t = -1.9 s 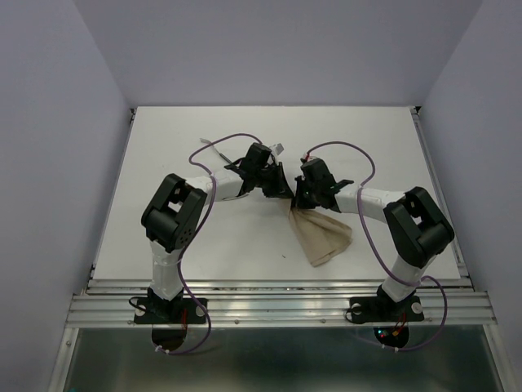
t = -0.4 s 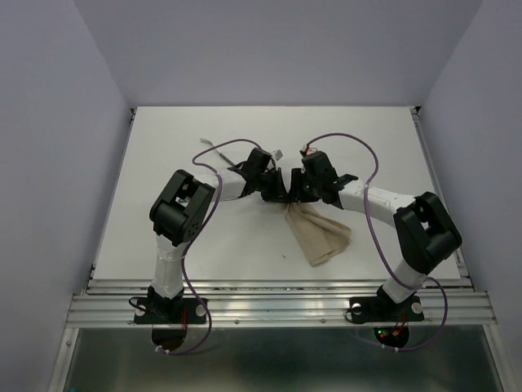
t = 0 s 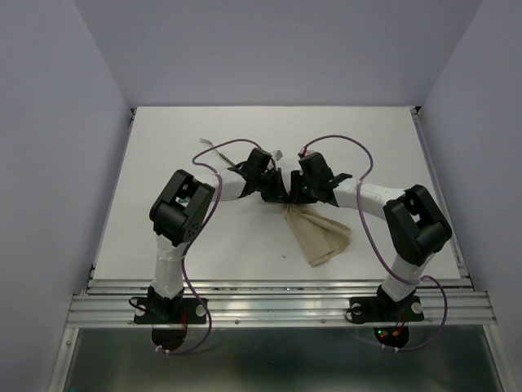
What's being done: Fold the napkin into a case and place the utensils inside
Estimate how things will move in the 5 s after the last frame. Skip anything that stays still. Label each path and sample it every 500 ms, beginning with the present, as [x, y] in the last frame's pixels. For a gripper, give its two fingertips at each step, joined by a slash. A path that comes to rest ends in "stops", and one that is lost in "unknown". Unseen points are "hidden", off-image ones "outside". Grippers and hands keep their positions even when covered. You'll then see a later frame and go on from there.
robot's right gripper: [289, 199]/[297, 199] [292, 199]/[292, 199] [290, 201]/[290, 201] [290, 202]/[290, 202] [287, 206]/[292, 205] [285, 206]/[285, 206] [283, 207]/[283, 207] [282, 201]/[287, 201] [294, 210]/[301, 208] [293, 216]/[301, 213] [296, 218]/[297, 217]

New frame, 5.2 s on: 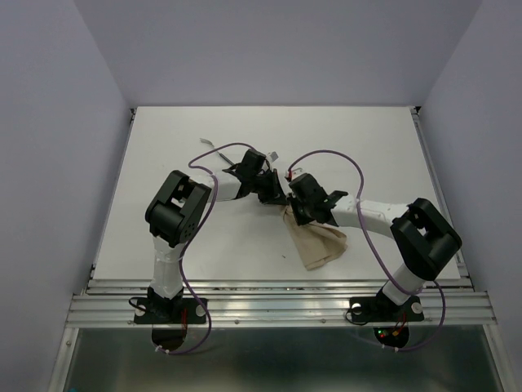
beige cloth napkin: [313, 234] [304, 237] [302, 237] [300, 237] [295, 236] [291, 236] [289, 234] [287, 233] [289, 231] stops
robot's left gripper: [289, 203]/[289, 203] [290, 202]/[290, 202] [289, 201]/[289, 201] [289, 200]/[289, 200] [288, 199]/[288, 199] [284, 199]/[289, 197] [269, 197]/[284, 194] [266, 219]/[274, 217] [275, 230]/[278, 229] stops
robot's right gripper: [297, 217]/[297, 217] [290, 213]/[290, 213] [287, 216]/[287, 216] [286, 214]/[286, 214] [282, 211]/[282, 211] stops

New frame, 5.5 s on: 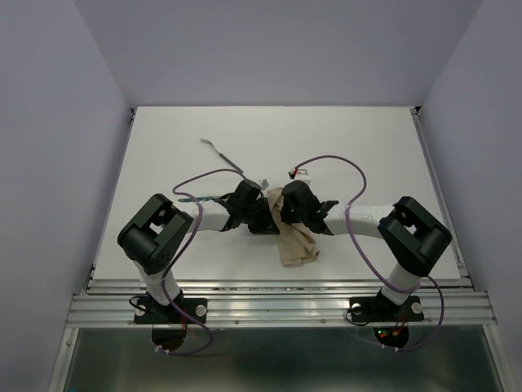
robot's right gripper: [281, 212]/[281, 212] [275, 202]/[275, 202] [275, 207]/[275, 207] [274, 205]/[281, 205] [287, 216]/[305, 214] [293, 229]/[311, 223] [296, 237]/[309, 230] [304, 231]/[304, 231] [292, 233]/[292, 233] [289, 233]/[289, 233] [287, 234]/[287, 234]

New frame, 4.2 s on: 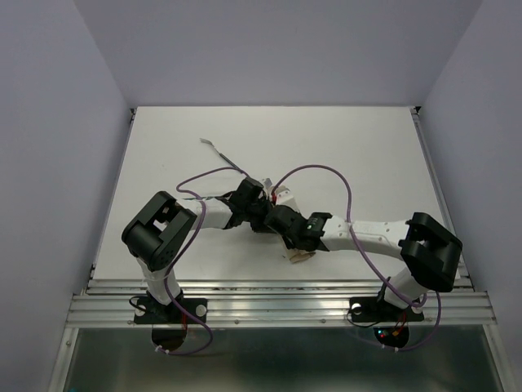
robot's left gripper: [281, 230]/[281, 230] [281, 230]/[281, 230] [281, 230]/[281, 230] [279, 234]/[283, 233] [279, 240]/[279, 240] [285, 246]/[285, 246] [290, 246]/[290, 246] [290, 246]/[290, 246] [286, 247]/[286, 247] [284, 240]/[284, 240] [287, 229]/[287, 229]
robot's right gripper: [291, 235]/[291, 235] [287, 232]/[287, 232] [287, 233]/[287, 233] [291, 234]/[291, 234] [291, 234]/[291, 234] [292, 235]/[292, 235] [291, 234]/[291, 234] [288, 240]/[288, 240] [287, 247]/[296, 246] [288, 235]/[295, 235] [295, 246]/[295, 246]

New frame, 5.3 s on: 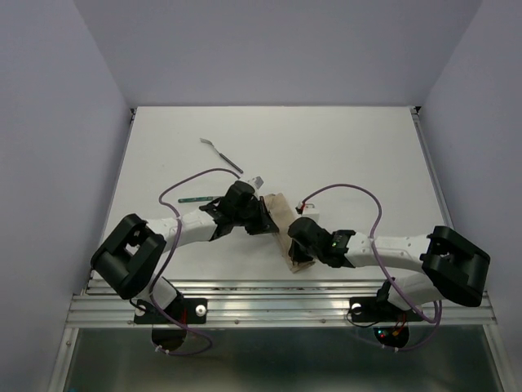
robot's left gripper: [278, 229]/[278, 229] [265, 237]/[280, 232] [273, 238]/[277, 237] [278, 237]/[278, 237] stops
robot's right gripper: [289, 252]/[289, 252] [287, 252]/[287, 252] [284, 254]/[284, 254] [284, 251]/[284, 251] [291, 257]/[291, 257] [293, 262]/[293, 262] [291, 235]/[291, 235] [281, 218]/[281, 218] [279, 215]/[279, 215] [274, 211]/[274, 211] [273, 204]/[273, 204]

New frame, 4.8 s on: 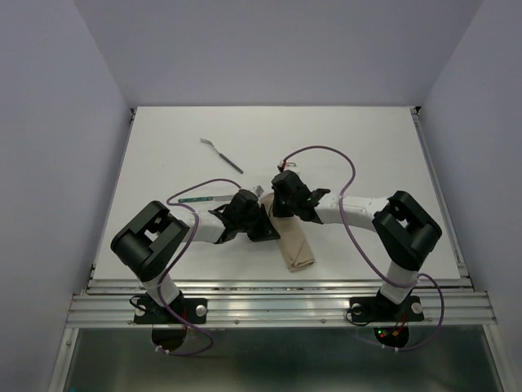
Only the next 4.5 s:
beige cloth napkin: [289, 233] [289, 233] [289, 233] [287, 231] [285, 230] [280, 229] [273, 229] [268, 229] stops
robot's left gripper: [279, 236]/[279, 236] [279, 236]/[279, 236] [279, 236]/[279, 236] [279, 235]/[279, 235] [277, 234]/[277, 234] [265, 213]/[266, 213] [258, 227]/[260, 226] [251, 233]/[267, 229] [237, 223]/[251, 218] [236, 224]/[248, 219]
robot's right gripper: [274, 209]/[274, 209] [273, 208]/[273, 208] [273, 202]/[273, 202] [270, 211]/[270, 211] [278, 199]/[278, 199] [295, 217]/[295, 217] [296, 227]/[296, 227] [292, 224]/[292, 224] [279, 244]/[279, 244] [273, 253]/[273, 253]

